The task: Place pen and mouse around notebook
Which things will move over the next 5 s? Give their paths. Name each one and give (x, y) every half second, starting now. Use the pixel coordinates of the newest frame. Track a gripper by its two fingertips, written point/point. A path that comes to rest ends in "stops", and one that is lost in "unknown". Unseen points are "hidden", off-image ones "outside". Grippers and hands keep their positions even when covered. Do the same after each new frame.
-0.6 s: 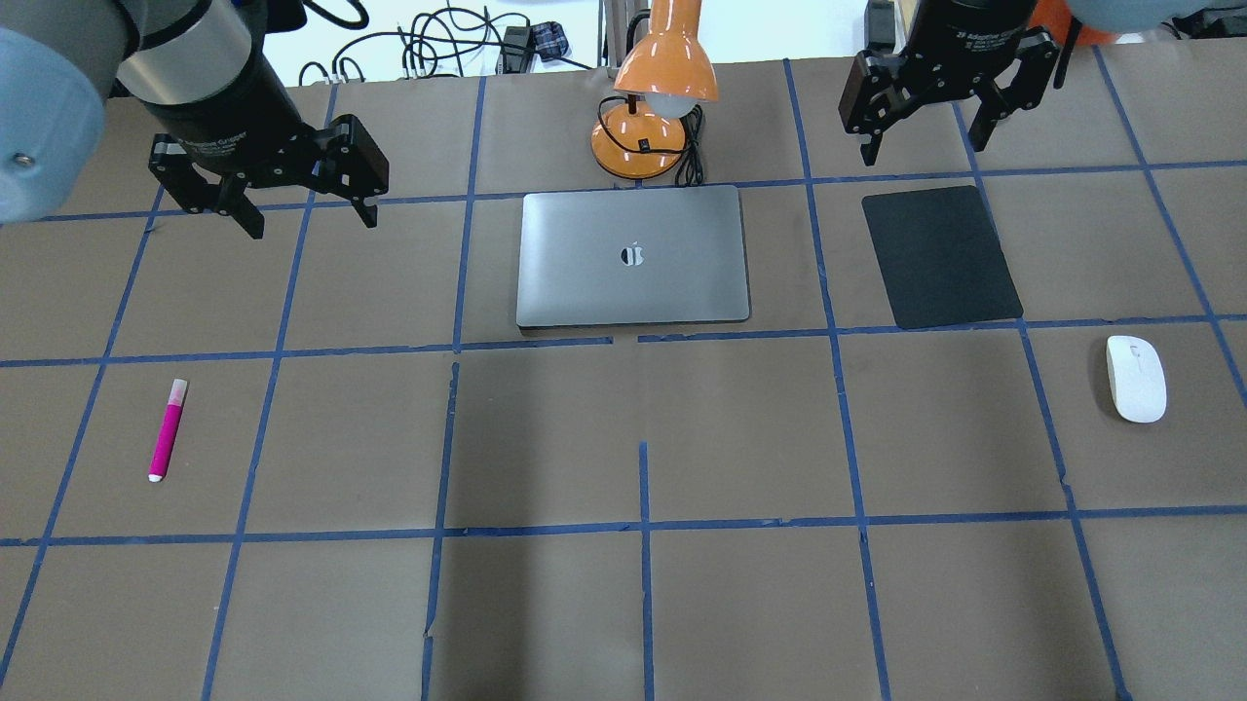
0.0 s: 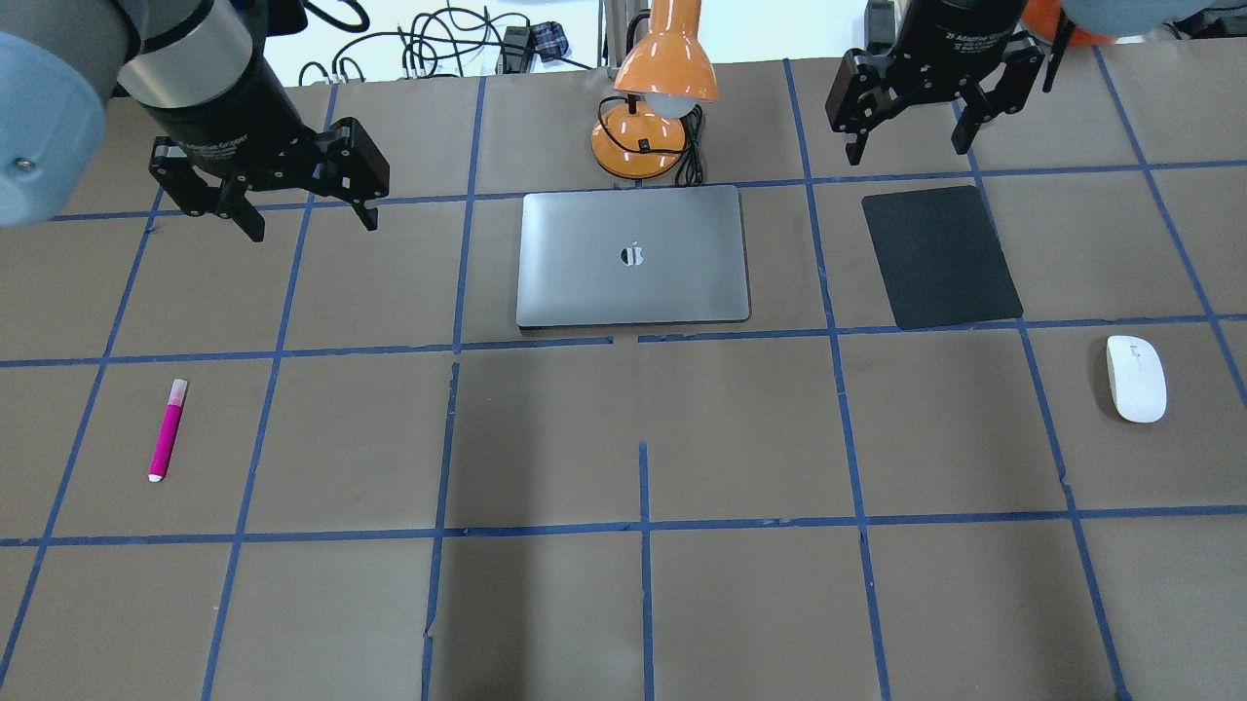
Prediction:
pink marker pen: (168, 430) (168, 430) (168, 430) (168, 430) (167, 430) (160, 430) (158, 429) (194, 417) (270, 412) (361, 412) (453, 413)
white computer mouse: (1136, 378) (1136, 378) (1136, 378) (1136, 378) (1136, 378) (1140, 380) (1117, 319) (1010, 253) (963, 239) (949, 247) (937, 253)
robot's left gripper: (267, 233)/(370, 222) (220, 247)/(328, 237) (62, 287)/(161, 286) (67, 376)/(140, 383) (126, 410)/(188, 417) (155, 417)/(183, 420) (163, 417)/(175, 419) (185, 411)/(197, 409) (257, 405)/(269, 400) (327, 404)/(337, 395) (448, 418)/(455, 407)
robot's right gripper: (855, 159)/(953, 150) (883, 157)/(977, 149) (1055, 233)/(1134, 231) (1106, 337)/(1179, 337) (1107, 372)/(1180, 373) (1108, 380)/(1163, 382) (1097, 326)/(1148, 327) (973, 252)/(1020, 249) (925, 243)/(968, 238) (916, 255)/(964, 250) (926, 210)/(995, 202)

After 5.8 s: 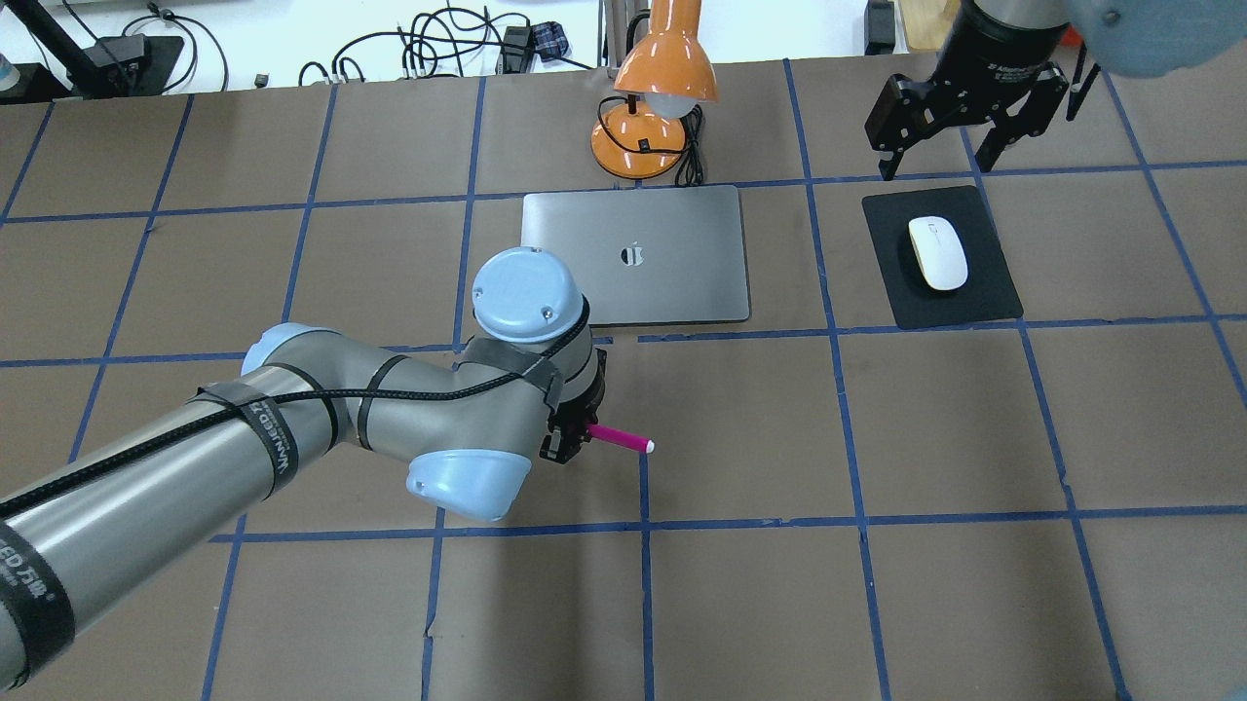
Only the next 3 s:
pink marker pen: (600, 432) (640, 423) (649, 434) stops
robot's left gripper: (584, 435)/(588, 423) (627, 428)/(631, 416) (633, 444)/(639, 421) (579, 412)/(624, 357) (389, 330)/(471, 303) (266, 276)/(370, 252) (261, 271)/(365, 249)
robot's right gripper: (888, 174)/(977, 167) (894, 189)/(988, 183) (890, 188)/(985, 183) (880, 185)/(976, 181) (834, 170)/(932, 169) (830, 154)/(927, 153) (827, 153)/(924, 153)

